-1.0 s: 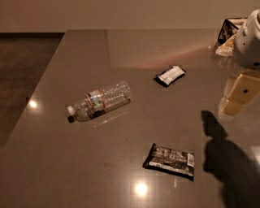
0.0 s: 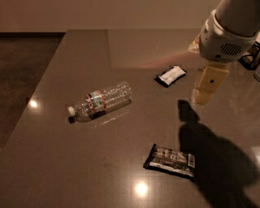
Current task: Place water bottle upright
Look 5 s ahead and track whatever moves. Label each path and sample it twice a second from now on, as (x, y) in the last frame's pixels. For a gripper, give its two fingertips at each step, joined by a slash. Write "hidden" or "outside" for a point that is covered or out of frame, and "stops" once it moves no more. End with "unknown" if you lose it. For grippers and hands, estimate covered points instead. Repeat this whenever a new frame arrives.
clear plastic water bottle: (102, 102) (102, 102) (102, 102) (102, 102) (102, 102) (102, 101) (105, 94) (110, 85) (117, 77) (125, 67) (135, 57)
robot gripper: (199, 105)/(191, 49) (169, 101)/(157, 51) (142, 101)/(129, 54) (125, 112)/(107, 68) (112, 123)/(93, 83) (102, 120)/(91, 91) (101, 109)/(96, 87) (105, 97)/(101, 78) (108, 86)/(106, 69) (113, 72)/(111, 58) (122, 61)/(122, 48)

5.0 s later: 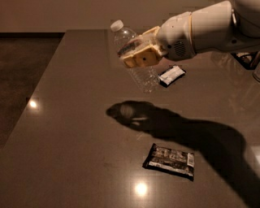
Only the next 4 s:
clear plastic water bottle: (135, 57) (149, 54) (162, 56) (168, 62) (171, 66) (172, 69) (173, 72) (174, 73) (175, 73)
robot gripper: (122, 61)/(122, 48) (138, 57)/(142, 43) (152, 57)/(160, 43) (159, 61)/(169, 48) (161, 65)/(172, 52) (163, 68)/(174, 55) (164, 71)/(175, 57) (164, 72)/(177, 56) (164, 74)/(179, 54)

